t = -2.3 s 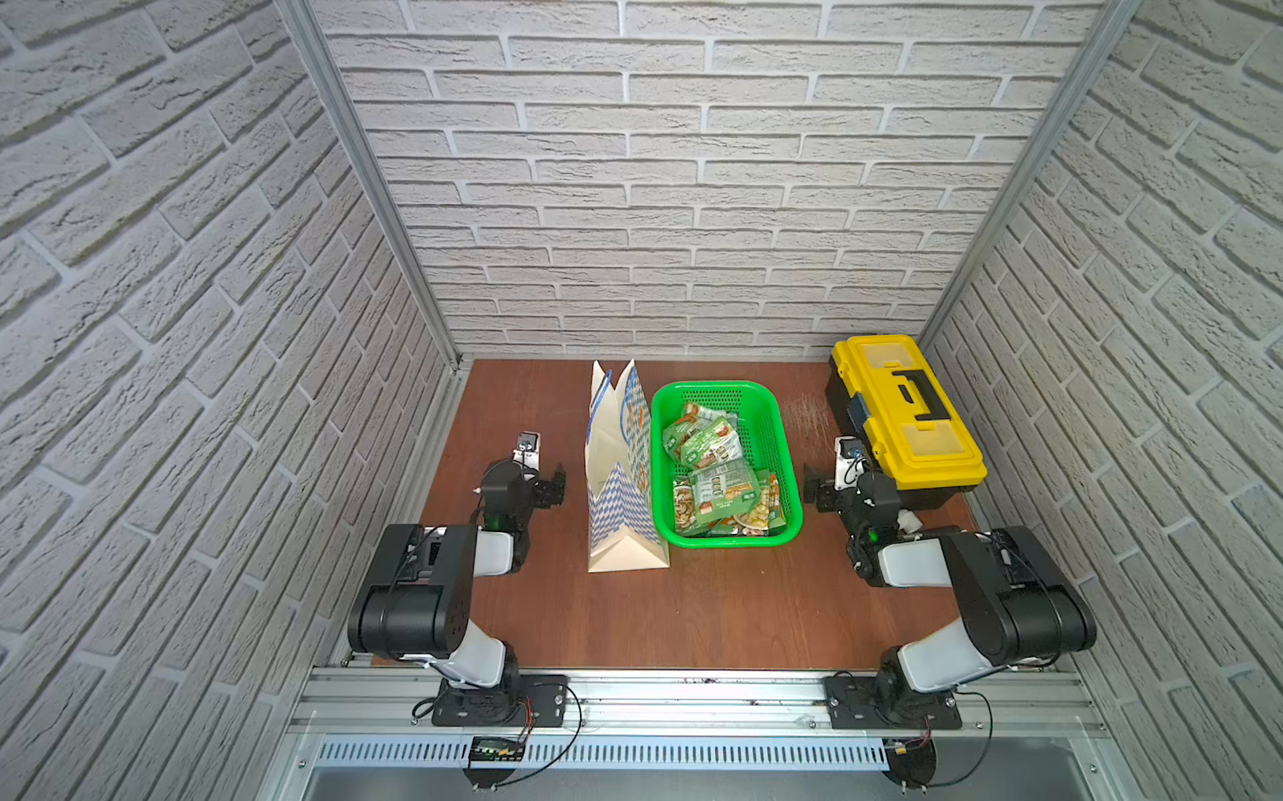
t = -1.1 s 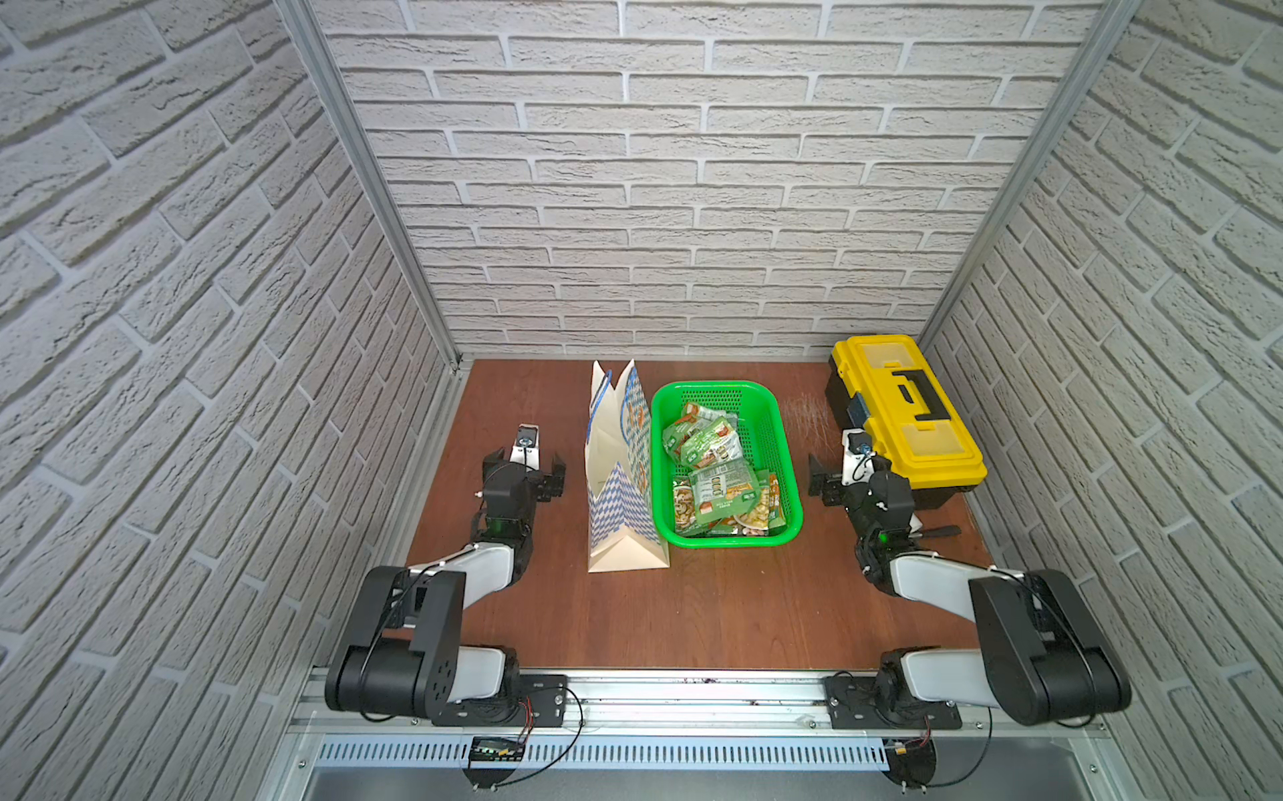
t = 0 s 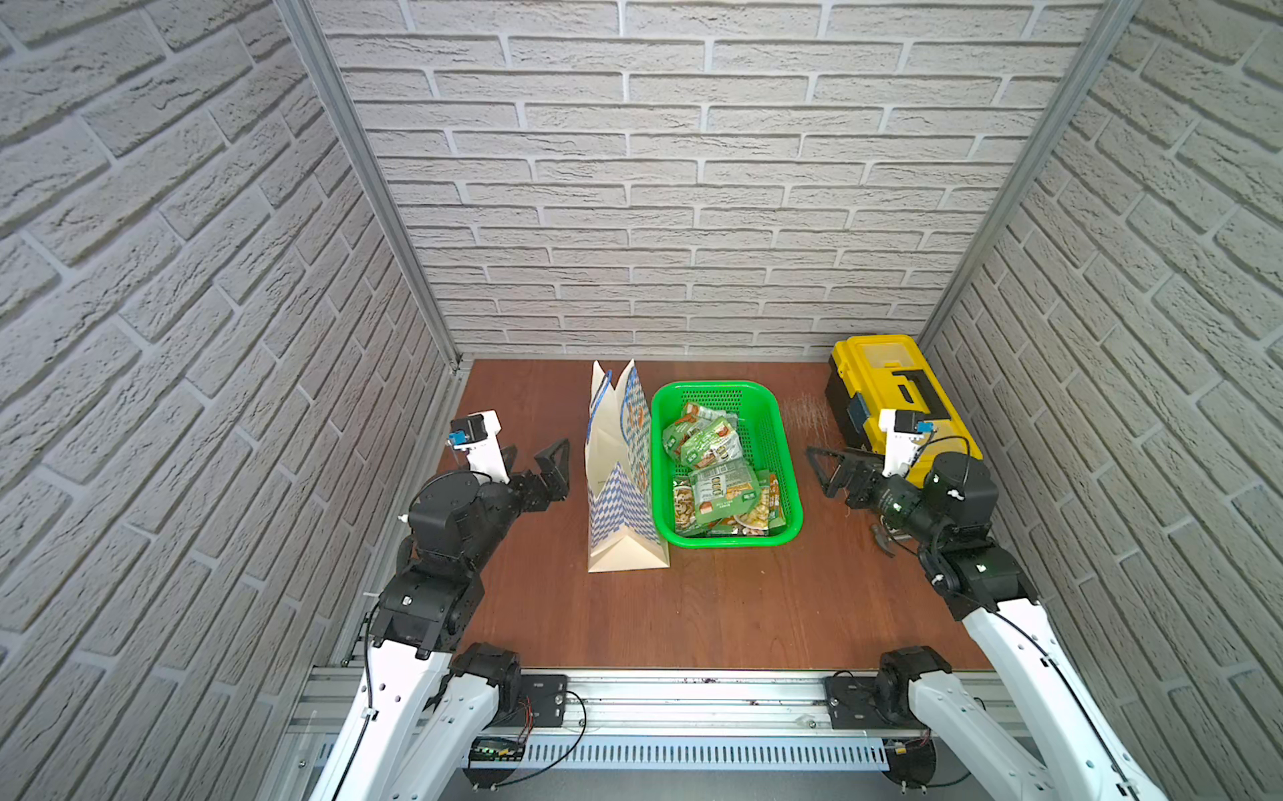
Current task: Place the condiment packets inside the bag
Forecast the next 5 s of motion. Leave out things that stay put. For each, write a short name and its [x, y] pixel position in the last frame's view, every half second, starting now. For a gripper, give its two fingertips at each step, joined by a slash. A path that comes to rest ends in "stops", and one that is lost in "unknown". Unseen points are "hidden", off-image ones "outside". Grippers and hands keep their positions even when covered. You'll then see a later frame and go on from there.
robot's left gripper: [522, 451]/[568, 441] [561, 423]/[599, 411] [564, 431]/[608, 418] [549, 428]/[595, 416] [540, 421]/[564, 412] [519, 421]/[535, 415] [502, 440]/[527, 426] [492, 442]/[546, 421] [553, 441]/[598, 439] [554, 426]/[605, 424] [512, 445]/[563, 438]
robot's right gripper: [802, 447]/[834, 449] [705, 413]/[735, 406] [624, 408]/[657, 397] [612, 384]/[639, 378] [651, 388]/[652, 388] [686, 394]/[687, 394] [682, 409]/[683, 409] [676, 414]/[677, 414] stops

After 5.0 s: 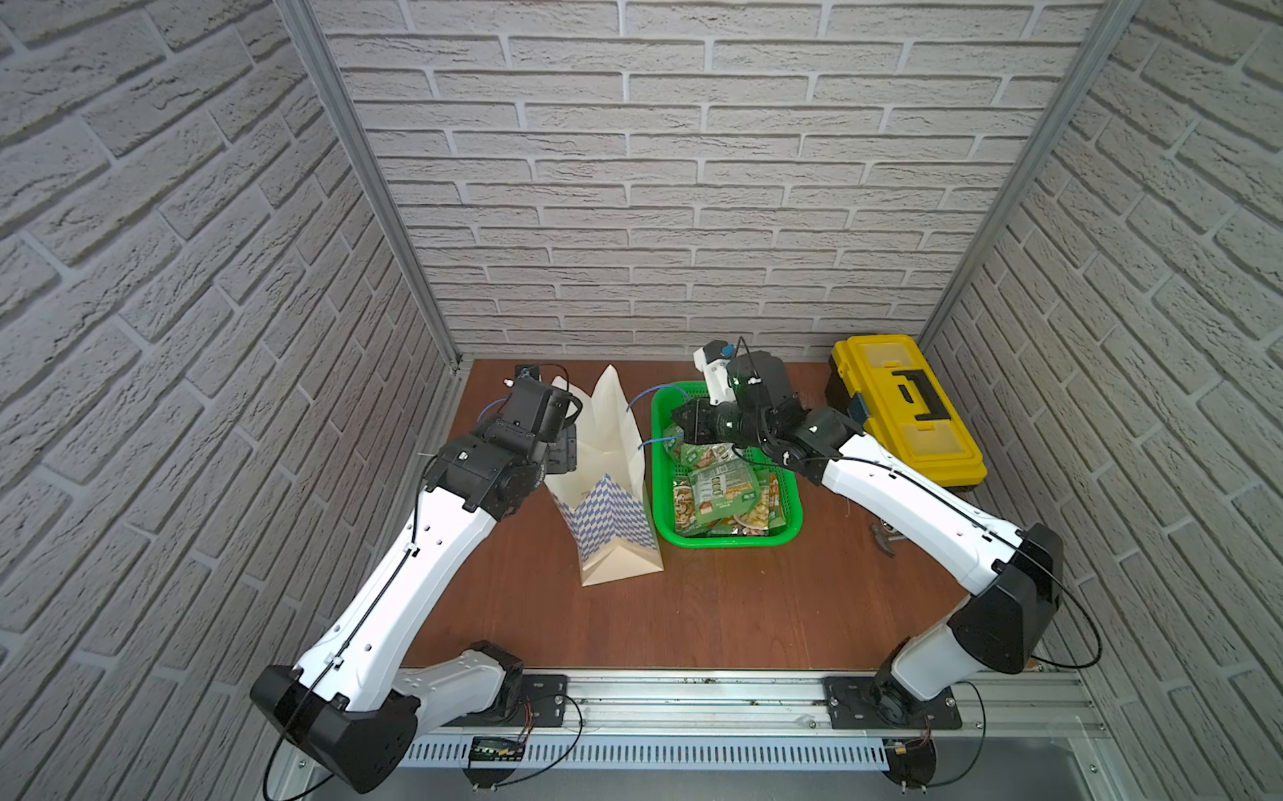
blue checkered paper bag: [603, 473] [598, 474] [593, 475] [587, 477] [582, 479] [577, 481] [573, 483] [573, 480] [587, 465] [581, 465] [571, 471]
robot's left gripper: [512, 445]/[563, 438] [526, 458]/[555, 450] [542, 429]/[543, 429] [550, 430]/[552, 430] [541, 429]/[543, 429] [540, 430]/[542, 430] [536, 430]/[538, 430] [538, 430]/[540, 430] [528, 421]/[530, 420] [507, 421]/[509, 421] [508, 427]/[510, 427]
robot's right gripper: [669, 412]/[670, 412] [667, 418]/[673, 418] [658, 410]/[672, 410] [625, 414]/[654, 408] [651, 416]/[679, 408] [595, 410]/[612, 404] [612, 436]/[638, 426] [609, 442]/[631, 434] [644, 441]/[646, 440] [649, 422]/[654, 420] [619, 427]/[636, 419]

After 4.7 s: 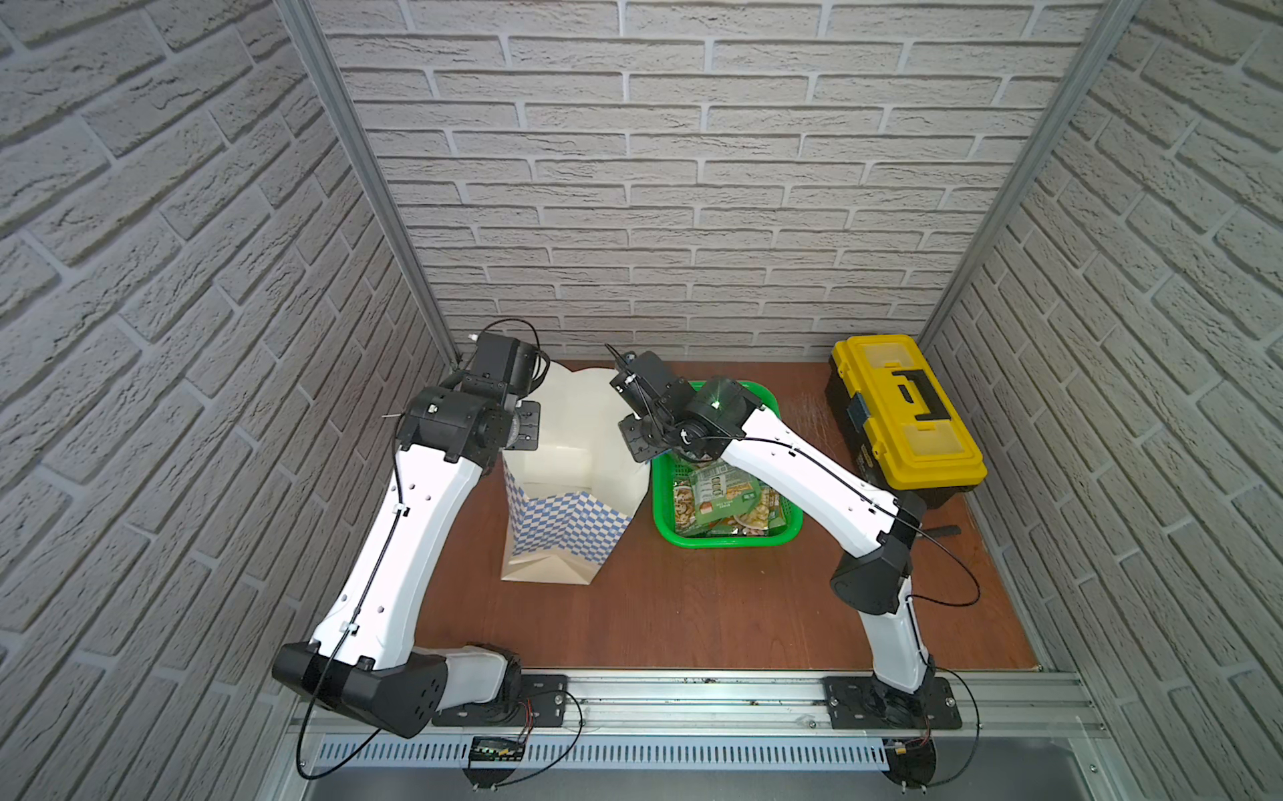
blue checkered paper bag: [571, 471] [571, 471] [603, 467] [555, 479] [549, 483] [559, 483] [561, 479] [563, 477] stops
large green packet: [722, 495] [722, 495] [722, 495] [722, 495] [722, 495] [722, 495] [720, 495] [724, 493] [726, 449] [680, 417] [618, 423]
robot's right gripper: [634, 426]/[647, 420] [622, 428]/[646, 418] [685, 419]/[716, 412] [665, 419]/[686, 418] [708, 442]/[737, 444] [745, 487]/[777, 494] [728, 486]/[742, 492] [730, 472]/[731, 472] [733, 435]/[734, 435] [693, 400]/[694, 399] [626, 403]/[627, 402]

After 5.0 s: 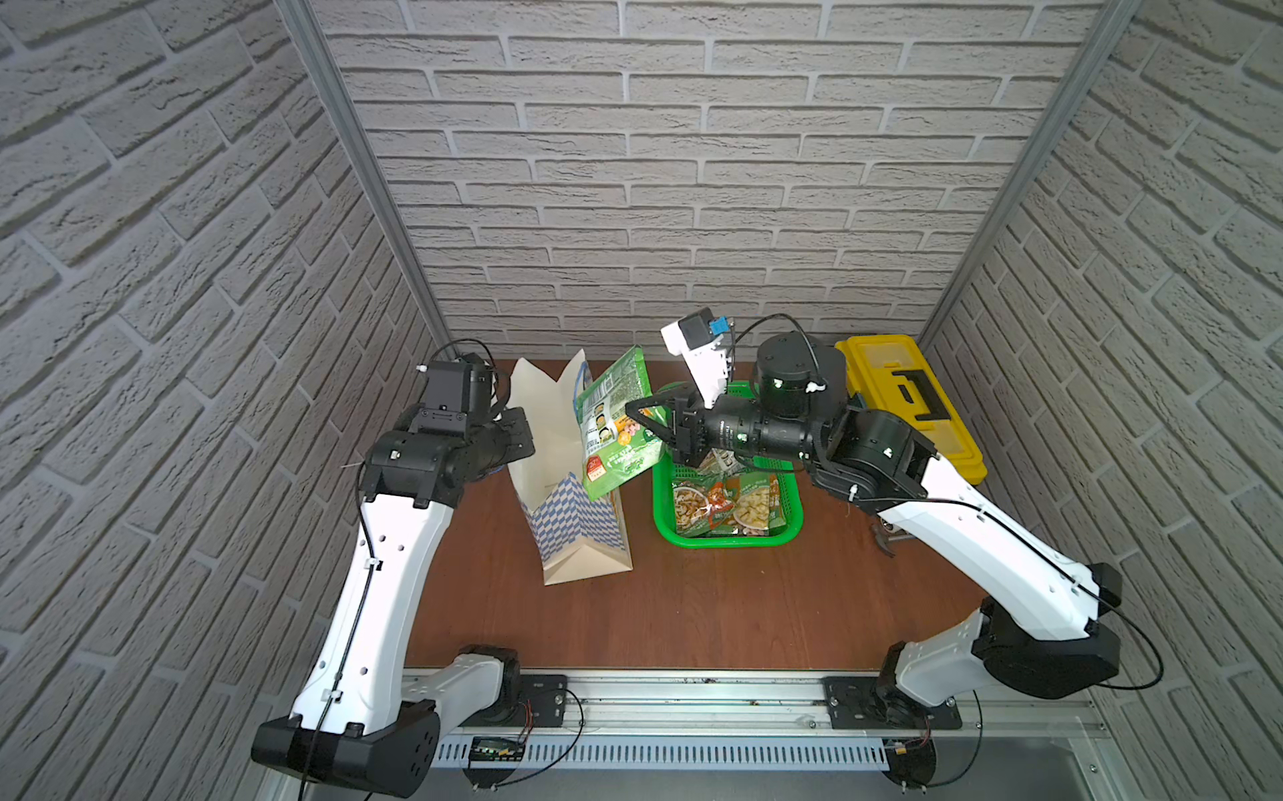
large green packet: [618, 423] [690, 417] [607, 394] [580, 438] [566, 479] [563, 493] stops
robot's left gripper: [517, 435]/[518, 434] [513, 438]/[515, 438] [515, 440]/[516, 439] [515, 441]/[517, 440] [524, 444]/[526, 444] [524, 443]/[526, 443] [528, 441]/[530, 441] [513, 445]/[514, 444] [514, 447]/[521, 444] [487, 458]/[519, 443] [489, 459]/[519, 444]
robot's right gripper: [626, 403]/[627, 402] [695, 401]/[697, 400] [614, 375]/[615, 374] [580, 415]/[581, 414] [577, 431]/[604, 415] [633, 427]/[667, 406] [723, 481]/[767, 465] [729, 490]/[766, 483] [701, 451]/[740, 448] [686, 436]/[726, 442] [684, 441]/[727, 448]

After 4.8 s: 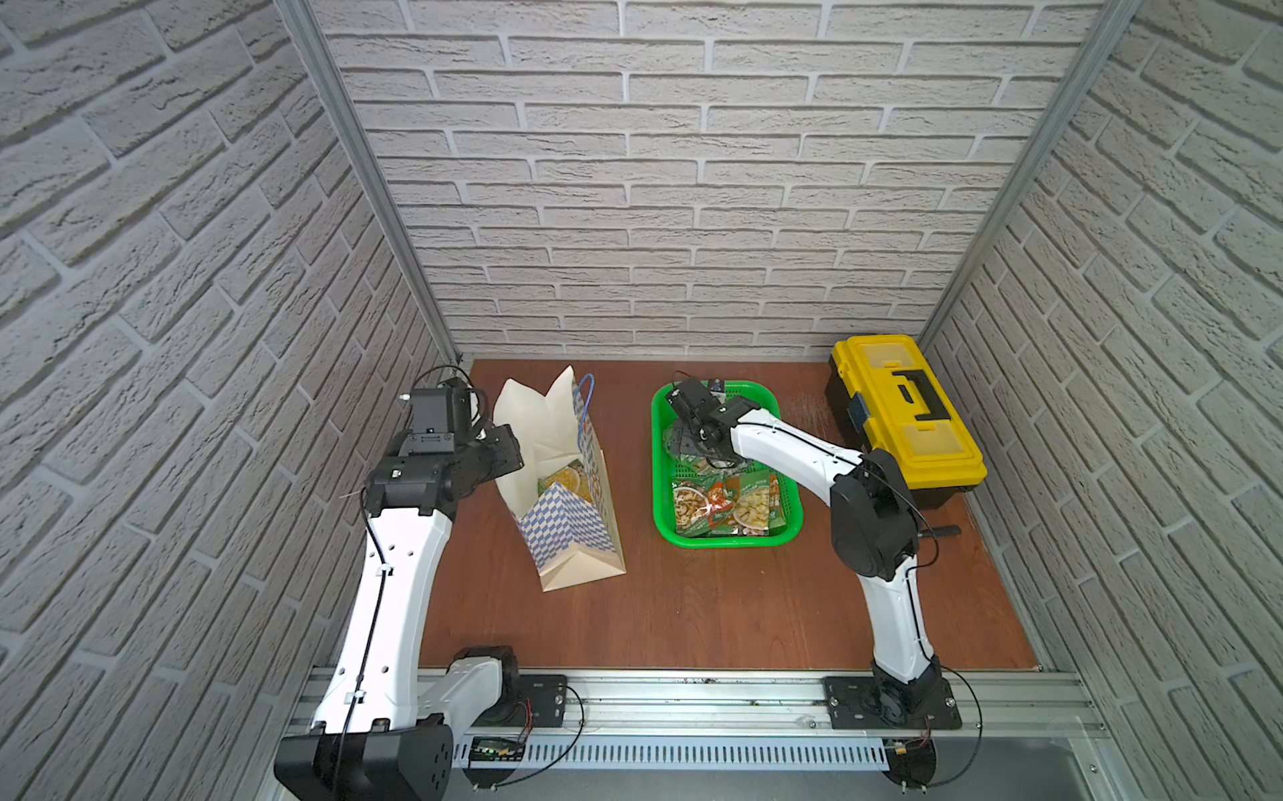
blue checkered paper bag: [559, 477] [559, 477] [559, 477] [559, 477] [560, 477] [561, 477] [567, 473] [577, 465] stops
orange and yellow packet: [706, 435] [706, 435] [706, 435] [705, 435] [706, 430] [717, 417] [710, 406] [675, 387] [598, 378] [559, 409] [565, 456]
robot's left gripper: [488, 459]/[519, 444] [489, 459]/[519, 445] [487, 464]/[519, 447] [489, 466]/[517, 451] [490, 465]/[516, 452] [505, 460]/[513, 456] [514, 448]/[515, 448] [524, 440]/[525, 440] stops
robot's right gripper: [681, 436]/[724, 444] [686, 443]/[730, 451] [676, 432]/[720, 440] [700, 450]/[715, 452] [713, 449]/[714, 449] [721, 427]/[723, 427] [713, 410]/[714, 410] [677, 402]/[678, 402] [598, 386]/[599, 385] [558, 425]/[559, 424] [543, 437]/[566, 425]

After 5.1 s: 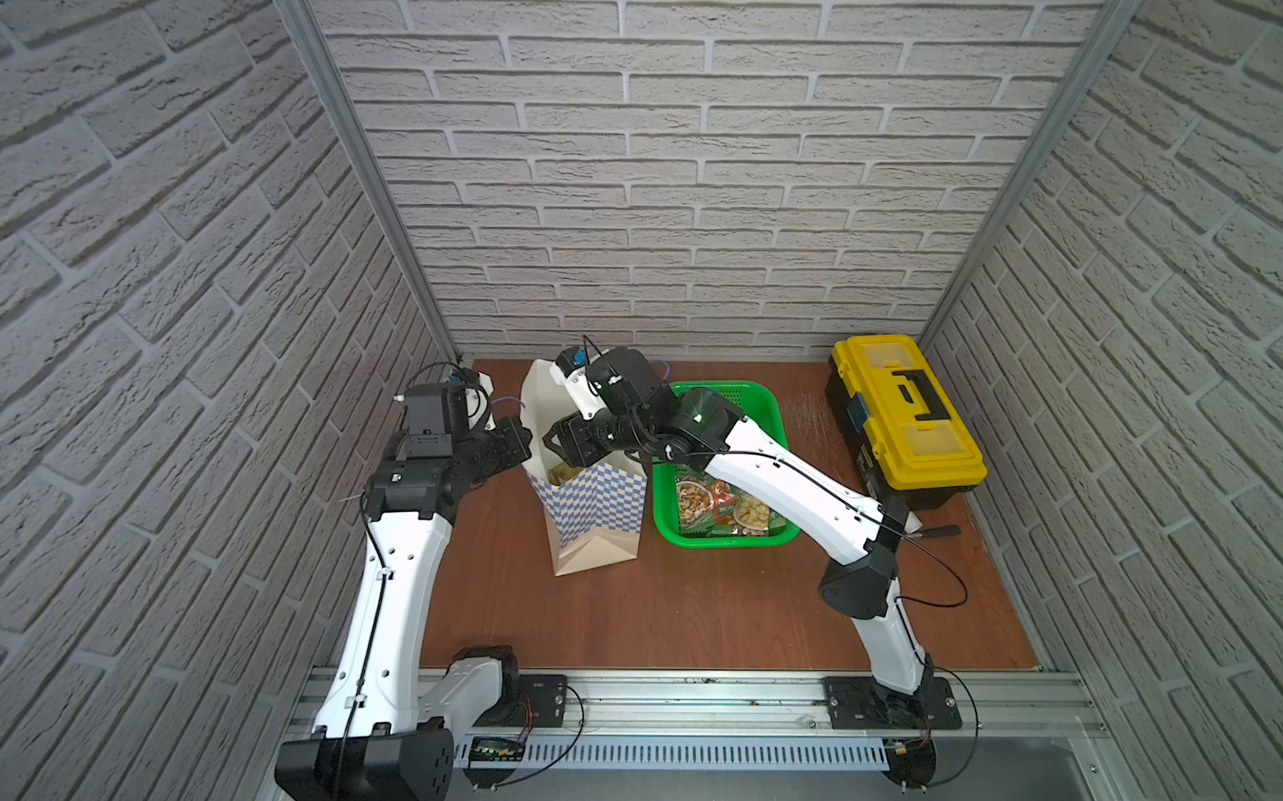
red-orange and green packet: [706, 501] [706, 501] [706, 501] [706, 501] [706, 501] [705, 500] [711, 491] [740, 462] [742, 440] [737, 426] [712, 405]
robot's left gripper: [532, 436]/[533, 435] [520, 436]/[529, 430] [494, 435]/[539, 412] [454, 467]/[510, 447] [455, 483]/[510, 460] [466, 499]/[518, 475] [465, 504]/[517, 479] [467, 500]/[519, 475] [460, 480]/[513, 454] [470, 469]/[520, 442] [478, 474]/[522, 445]
robot's right gripper: [543, 437]/[570, 423] [579, 420]/[617, 399] [669, 446]/[711, 428] [702, 480]/[747, 471] [721, 500]/[759, 498] [719, 508]/[745, 508] [730, 499]/[731, 499] [735, 458]/[736, 458] [743, 442]/[744, 442] [748, 418]/[749, 418] [731, 390]/[732, 390]

